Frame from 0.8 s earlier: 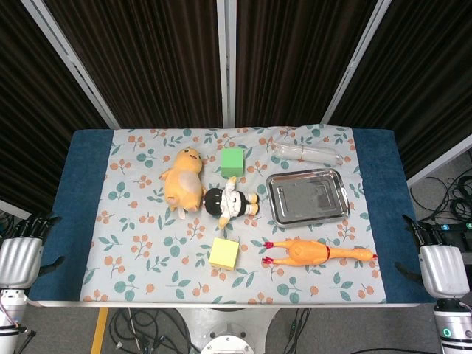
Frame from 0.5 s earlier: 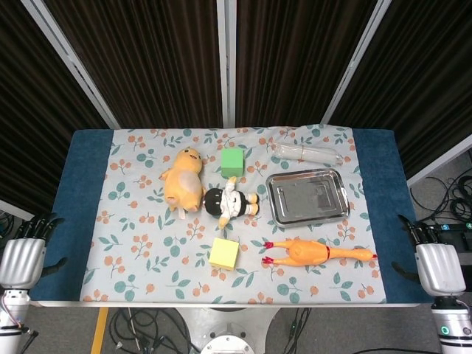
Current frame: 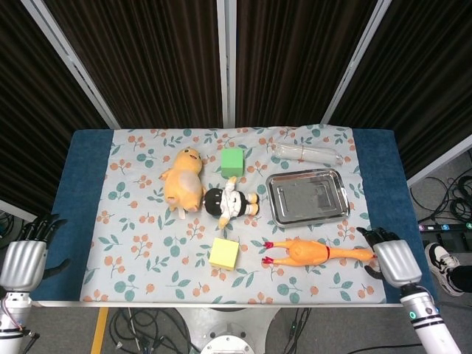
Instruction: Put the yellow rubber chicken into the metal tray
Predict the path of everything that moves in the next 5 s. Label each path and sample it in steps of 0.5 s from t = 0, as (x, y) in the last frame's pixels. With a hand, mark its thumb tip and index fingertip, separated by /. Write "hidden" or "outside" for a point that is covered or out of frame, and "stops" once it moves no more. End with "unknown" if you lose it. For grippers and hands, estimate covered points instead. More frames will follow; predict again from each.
yellow rubber chicken: (315, 252) (315, 252) (316, 253) (310, 239) (277, 215) (244, 200) (222, 193) (213, 193) (207, 199) (207, 202) (213, 195)
left robot hand: (69, 261)/(66, 221) (68, 263)/(64, 223) (68, 263)/(64, 223) (90, 250)/(90, 209) (141, 233)/(150, 186) (176, 228)/(189, 182) (192, 224)/(204, 182) (196, 218)/(200, 183) (195, 212)/(194, 186) (195, 210)/(193, 188) (197, 209)/(198, 179)
right robot hand: (365, 267)/(357, 229) (344, 263)/(334, 239) (340, 260)/(334, 244) (336, 245)/(331, 233) (301, 215)/(293, 201) (259, 200)/(249, 187) (230, 195)/(221, 182) (220, 197)/(210, 183) (213, 206)/(204, 196) (213, 210)/(205, 201) (222, 199)/(212, 185)

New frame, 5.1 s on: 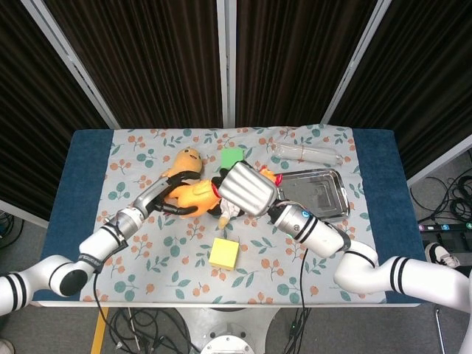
yellow rubber chicken: (215, 193) (216, 195) (215, 196) (206, 203) (213, 199) (232, 194) (279, 187) (316, 187) (314, 192) (317, 195) (321, 194)
left robot hand: (197, 209)/(200, 176) (200, 217)/(204, 176) (198, 214)/(196, 187) (192, 209)/(192, 190) (193, 215)/(195, 180) (186, 215)/(188, 169) (167, 211)/(166, 163) (154, 208)/(149, 161) (149, 204)/(140, 158) (146, 204)/(137, 158) (136, 203)/(126, 157)
right robot hand: (223, 196)/(214, 181) (221, 197)/(212, 184) (221, 200)/(211, 187) (212, 212)/(205, 204) (227, 200)/(218, 189) (257, 192)/(247, 177) (315, 192)/(304, 173) (348, 197)/(344, 177) (343, 205)/(340, 183) (346, 211)/(341, 172) (353, 207)/(346, 164)

